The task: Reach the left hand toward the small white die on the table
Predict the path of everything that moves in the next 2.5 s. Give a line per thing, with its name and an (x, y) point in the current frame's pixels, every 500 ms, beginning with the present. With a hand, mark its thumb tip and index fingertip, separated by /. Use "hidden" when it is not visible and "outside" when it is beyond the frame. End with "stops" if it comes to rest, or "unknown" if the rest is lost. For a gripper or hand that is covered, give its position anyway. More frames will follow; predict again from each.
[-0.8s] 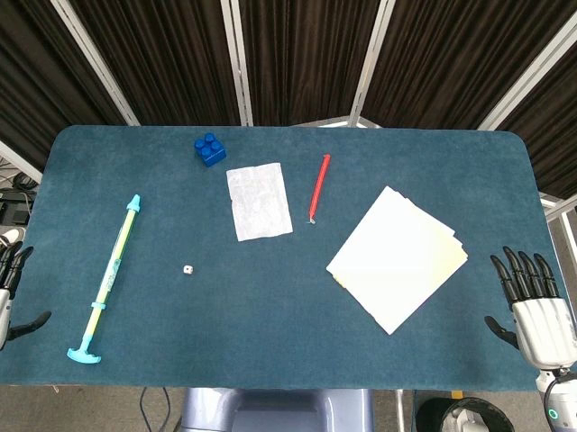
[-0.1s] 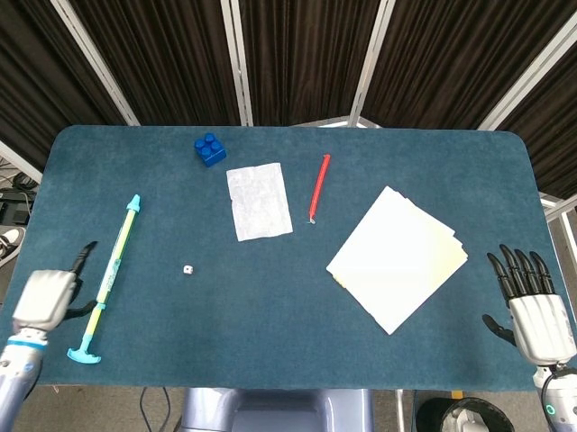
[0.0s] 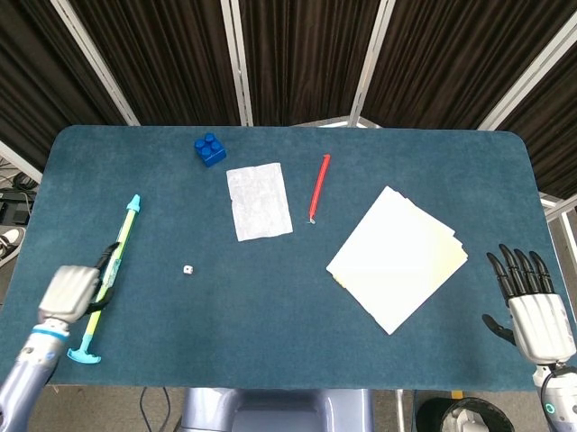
left robot hand: (112, 289)/(118, 243) (145, 289)/(158, 253) (170, 291)/(188, 262) (167, 297)/(184, 269) (170, 306)/(188, 278) (170, 315)/(189, 288)

